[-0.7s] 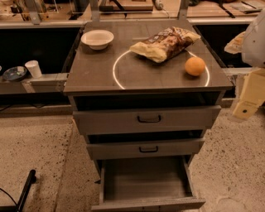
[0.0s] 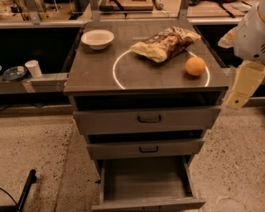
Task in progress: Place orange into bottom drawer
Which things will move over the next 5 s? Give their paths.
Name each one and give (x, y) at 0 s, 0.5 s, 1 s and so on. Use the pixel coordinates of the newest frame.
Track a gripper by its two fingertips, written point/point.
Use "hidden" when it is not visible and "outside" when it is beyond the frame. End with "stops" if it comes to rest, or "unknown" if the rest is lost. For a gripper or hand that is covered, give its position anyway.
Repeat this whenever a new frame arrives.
orange: (195, 66) (195, 66) (195, 66) (195, 66) (195, 66) (195, 66) (194, 67) (195, 66) (202, 75) (206, 83) (200, 98)
robot gripper: (229, 109)/(219, 44) (219, 100)/(210, 43) (208, 90)/(202, 43) (200, 84)/(195, 45) (196, 84)/(193, 50) (194, 83)/(193, 56) (192, 79)/(193, 59) (193, 77)/(194, 59) (200, 87)/(200, 67) (203, 96)/(204, 75) (196, 109)/(198, 90)

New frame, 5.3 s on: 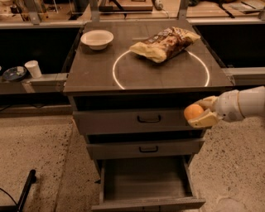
orange: (194, 113) (191, 126) (189, 132) (187, 141) (187, 160) (182, 164) (178, 169) (171, 176) (164, 183) (155, 182) (151, 182)
robot gripper: (190, 123)/(193, 106) (187, 137)/(190, 119) (185, 142)/(188, 125) (184, 151)/(186, 133) (185, 170)/(186, 152) (181, 174)/(182, 157) (177, 178)/(178, 161) (170, 185)/(170, 169) (162, 192)/(163, 176) (153, 190)/(155, 176) (149, 190)/(152, 175)

